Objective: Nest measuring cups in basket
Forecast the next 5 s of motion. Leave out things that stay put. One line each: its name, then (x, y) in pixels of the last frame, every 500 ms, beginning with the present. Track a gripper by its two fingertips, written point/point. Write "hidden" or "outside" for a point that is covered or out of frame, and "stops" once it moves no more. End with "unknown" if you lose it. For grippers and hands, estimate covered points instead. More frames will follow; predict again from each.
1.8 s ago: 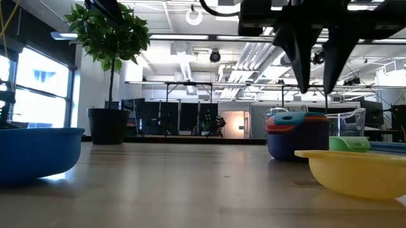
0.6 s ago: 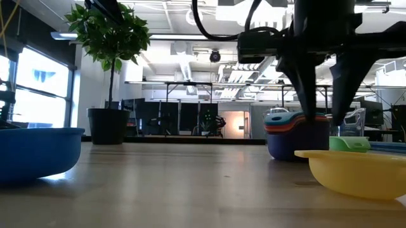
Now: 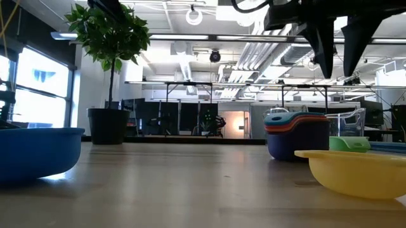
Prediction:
green measuring cup: (349, 145) (349, 145) (349, 145) (349, 145) (349, 145) (340, 125) (329, 99) (318, 74) (311, 84) (304, 93) (299, 106)
robot's left gripper: (124, 23)/(125, 22) (131, 19)/(132, 17) stops
robot's right gripper: (328, 78)/(345, 77) (327, 88)/(339, 86) (335, 124)/(346, 122) (321, 132)/(331, 131) (326, 143)/(335, 142) (332, 142)/(332, 142) (307, 101)/(307, 101) (298, 73)/(298, 73) (277, 82)/(277, 82) (272, 95)/(272, 95) (279, 98)/(281, 98)

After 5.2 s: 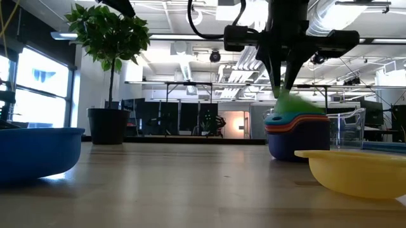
green measuring cup: (298, 113) (296, 124) stops
robot's left gripper: (133, 17)/(134, 16) (132, 17)/(134, 17) (119, 21)/(119, 18) (111, 10)/(111, 4) (107, 13)/(107, 6) (105, 36)/(106, 32) (94, 56)/(93, 53) (103, 76)/(99, 67) (86, 98)/(76, 90) (84, 110)/(73, 105) (61, 137)/(44, 137)
robot's right gripper: (278, 98)/(283, 99) (269, 97)/(277, 98) (232, 72)/(238, 74) (230, 49)/(234, 52) (248, 48)/(250, 50) (262, 45)/(263, 46) (269, 27)/(271, 28) (272, 24)/(274, 25) stops

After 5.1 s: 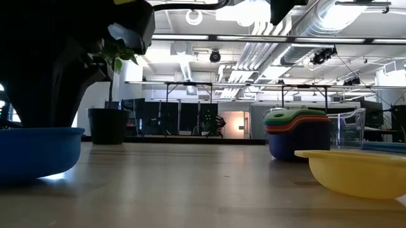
blue measuring cup: (36, 155) (30, 156) (67, 138) (179, 78) (251, 46) (265, 29) (262, 30) (280, 64) (287, 80) (290, 91) (289, 100)
robot's left gripper: (61, 137)/(43, 136) (50, 159)/(40, 161) (76, 151)/(76, 151) (212, 84)/(213, 83) (257, 57)/(257, 57) (264, 45)/(264, 45) (258, 44)/(258, 44) (274, 78)/(275, 78) (280, 98)/(281, 97) (282, 109)/(283, 108) (279, 110)/(283, 107)
robot's right gripper: (273, 23)/(275, 25) (272, 23)/(275, 25) (272, 23)/(275, 25) (271, 25)/(274, 26) (271, 28)/(275, 29) (272, 32)/(276, 33) stops

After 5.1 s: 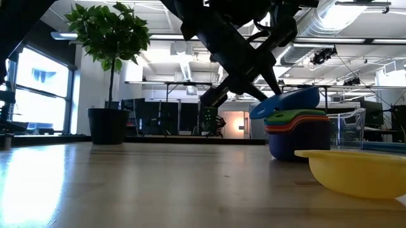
blue measuring cup: (289, 102) (290, 113) (293, 117) (294, 117) (294, 117) (294, 117) (294, 117) (296, 117) stops
robot's left gripper: (279, 110)/(283, 106) (278, 110)/(287, 103) (277, 107)/(289, 96) (276, 102)/(287, 90) (239, 114)/(250, 106) (243, 121)/(254, 114) (249, 126)/(261, 118) (257, 125)/(270, 116) (227, 94)/(236, 86) (195, 18)/(199, 8) outside
robot's right gripper: (273, 33)/(277, 34) (273, 33)/(277, 34) (273, 33)/(276, 34) (273, 33)/(276, 34) (273, 33)/(276, 34) (273, 33)/(276, 34) (273, 33)/(276, 34) (273, 33)/(276, 34) (272, 28)/(275, 30) (281, 1)/(284, 5) outside

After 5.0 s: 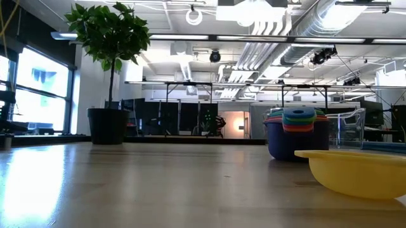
yellow measuring cup: (359, 173) (359, 173) (359, 173) (359, 173) (359, 173) (359, 173) (358, 174) (353, 172) (339, 149) (306, 96) (291, 67)
robot's left gripper: outside outside (89, 5)/outside (87, 8)/outside (87, 6)/outside (91, 3)/outside stops
robot's right gripper: outside outside outside (354, 35)/(344, 41) (379, 88)/(366, 91) (342, 121)/(326, 118) (334, 168)/(319, 158) (332, 170)/(332, 169) (333, 147)/(334, 147) (302, 103)/(302, 103) (282, 66)/(282, 66)

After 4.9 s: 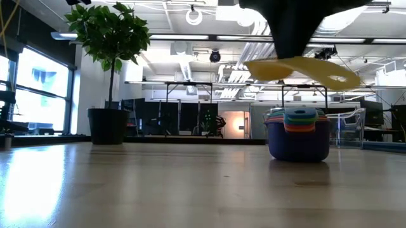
yellow measuring cup: (298, 72) (276, 58) (287, 58) (298, 62) (302, 74) (296, 88) (299, 97) (298, 103) (299, 110) stops
robot's left gripper: (89, 3)/outside outside outside outside outside outside (78, 7)/outside (81, 36)/(72, 26) (82, 56)/(74, 48) (83, 56)/(74, 48) (87, 61)/(79, 54)
robot's right gripper: (288, 70)/(288, 70) (270, 53)/(270, 53) (296, 54)/(296, 54) (311, 70)/(311, 70) (316, 84)/(316, 84) (311, 96)/(311, 96) (313, 103)/(313, 103) (312, 109)/(313, 110) (306, 108)/(318, 111) (305, 98)/(317, 101) (297, 61)/(309, 66)

